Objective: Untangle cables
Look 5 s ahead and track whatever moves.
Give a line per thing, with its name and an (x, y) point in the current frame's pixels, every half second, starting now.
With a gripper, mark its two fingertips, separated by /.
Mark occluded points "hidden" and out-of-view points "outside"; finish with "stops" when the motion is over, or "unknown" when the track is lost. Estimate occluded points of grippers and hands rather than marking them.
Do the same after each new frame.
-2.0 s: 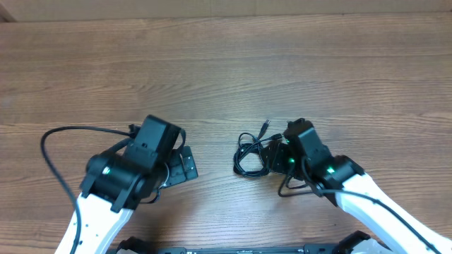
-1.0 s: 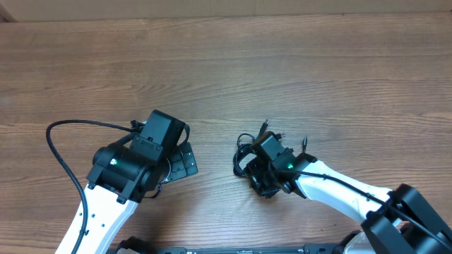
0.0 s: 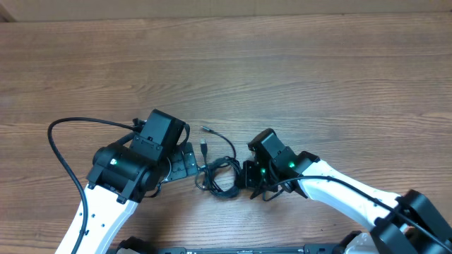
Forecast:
black cable bundle: (220, 171) (213, 166) (211, 172) (211, 176) (212, 175) (214, 176) (216, 180) (217, 183) stops
robot's left gripper: (149, 171)/(189, 161) (155, 172)/(194, 163) (172, 170)/(207, 154) (202, 138)/(203, 137) (194, 143)/(200, 140) (205, 153)/(206, 152) (207, 167)/(209, 167) (212, 181)/(214, 181) (214, 190)/(218, 189) (206, 177)/(220, 175) (196, 153)/(230, 150)
robot's right gripper: (238, 182)/(238, 182) (231, 178)/(231, 178) (228, 183)/(228, 183) (230, 185)/(230, 185) (231, 185)/(231, 185) stops

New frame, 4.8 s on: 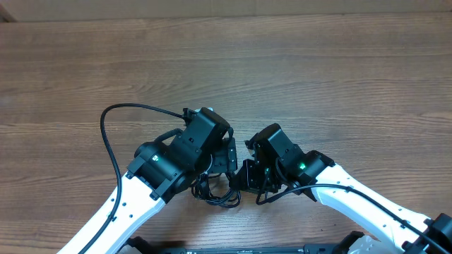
black cable bundle: (216, 184) (217, 184) (217, 184) (218, 185) (218, 186) (219, 185) (223, 180) (222, 177) (215, 163) (210, 157) (212, 158)
robot's left gripper: (200, 155)/(233, 152) (198, 149)/(225, 146) (202, 152)/(218, 148) (211, 154)/(211, 154) (213, 167)/(213, 167) (217, 181)/(218, 181) (217, 180)/(221, 179) (193, 152)/(220, 145) (151, 177)/(184, 160) (189, 183)/(208, 163) (212, 165)/(213, 164)
robot's right gripper: (233, 185)/(233, 185) (234, 186)/(234, 186) (234, 187)/(235, 187) (234, 187)/(235, 187) (235, 186)/(235, 186) (233, 184)/(233, 184) (238, 176)/(238, 176) (240, 178)/(241, 178) (232, 165)/(232, 165) (227, 159)/(227, 159) (225, 164)/(225, 164)

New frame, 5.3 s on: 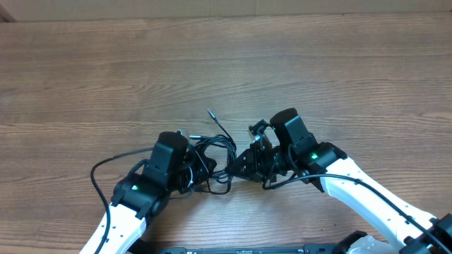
black cable bundle: (214, 157) (214, 150) (217, 149) (224, 172) (227, 179) (223, 169) (232, 159) (219, 129) (223, 122) (232, 122) (240, 129)
robot's left gripper: (213, 162)/(214, 162) (213, 150)/(213, 150) (212, 152)/(212, 153) (216, 170)/(217, 171) (224, 177)/(224, 178) (214, 167)/(215, 167) (230, 160)/(230, 160) (213, 129)/(214, 128) (225, 120)/(226, 120) (230, 120)/(233, 119) (222, 139)/(246, 146)
robot's right gripper: (228, 172)/(229, 173) (248, 186)/(248, 186) (263, 184)/(263, 184) (255, 166)/(255, 166) (255, 163)/(255, 163) (258, 163)/(259, 163) (253, 162)/(258, 160) (251, 149)/(264, 155) (241, 131)/(252, 139) (239, 132)/(240, 132) (265, 152)/(265, 152)

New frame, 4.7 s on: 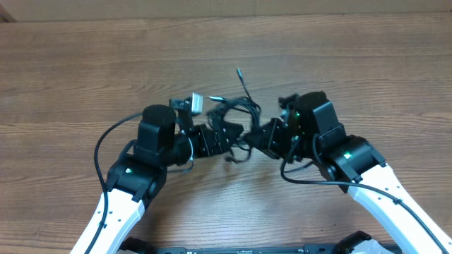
black cable bundle: (235, 122) (243, 133) (250, 143) (251, 143) (252, 142) (253, 143) (250, 150) (245, 157) (241, 162) (241, 164) (240, 155)
robot's left gripper: (219, 135)/(242, 131) (218, 134)/(243, 150) (216, 142)/(230, 148) (227, 138)/(233, 141) (238, 138)/(238, 138) (209, 130)/(210, 130) (164, 138)/(192, 147) (197, 120)/(212, 134) (223, 131)/(230, 146) (233, 149)/(234, 150) (208, 134)/(208, 135)
robot's right gripper: (250, 140)/(250, 140) (266, 155)/(266, 155) (264, 156)/(264, 156) (264, 156)/(264, 156) (265, 156)/(265, 156) (273, 158)/(273, 158) (276, 158)/(276, 158) (264, 167)/(264, 167) (260, 170)/(260, 170) (260, 171)/(260, 171) (261, 168)/(262, 168)

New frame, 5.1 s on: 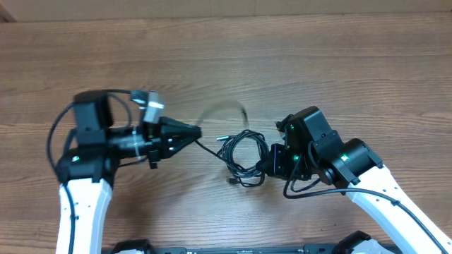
black cable bundle: (239, 153) (238, 147) (235, 143) (236, 147) (237, 150) (238, 151) (240, 157) (241, 159) (243, 157) (242, 155) (241, 152)
robot's left gripper: (199, 132)/(199, 132) (182, 149)/(182, 149) (197, 137)/(198, 137) (234, 142)/(234, 142) (229, 131)/(230, 131) (238, 118)/(238, 118) (251, 137)/(251, 137) (241, 153)/(242, 153) (224, 154)/(250, 158) (213, 149)/(244, 145) (215, 178)/(241, 156)
robot's right gripper: (262, 167)/(262, 167) (263, 156)/(263, 156) (258, 156)/(258, 156) (252, 162)/(252, 162) (253, 168)/(254, 168) (253, 168)/(253, 168) (245, 167)/(245, 167) (246, 167)/(246, 167) (253, 162)/(253, 162) (252, 160)/(252, 160) (250, 155)/(250, 155)

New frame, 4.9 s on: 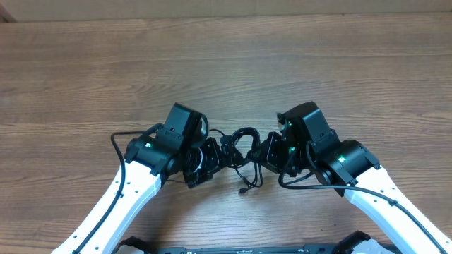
black cable bundle: (241, 152) (241, 151) (243, 150) (247, 147) (244, 146) (235, 151) (225, 158) (219, 165) (219, 165) (219, 167) (220, 162)
robot's left gripper: (214, 176)/(242, 158) (224, 185)/(237, 148) (234, 166)/(239, 141) (247, 164)/(251, 148) (246, 155)/(246, 155) (229, 159)/(230, 159) (224, 162)/(224, 162) (214, 171)/(214, 171) (214, 170)/(214, 170) (213, 171)/(213, 171) (216, 166)/(216, 165)
robot's right gripper: (251, 156)/(251, 156) (250, 154)/(250, 154) (250, 155)/(250, 155) (250, 155)/(250, 155) (251, 158)/(251, 158) (283, 163)/(289, 166) (294, 190)/(298, 193) (265, 223)/(271, 226) (224, 224)/(245, 232) (217, 206)/(238, 216) (232, 178)/(247, 188)

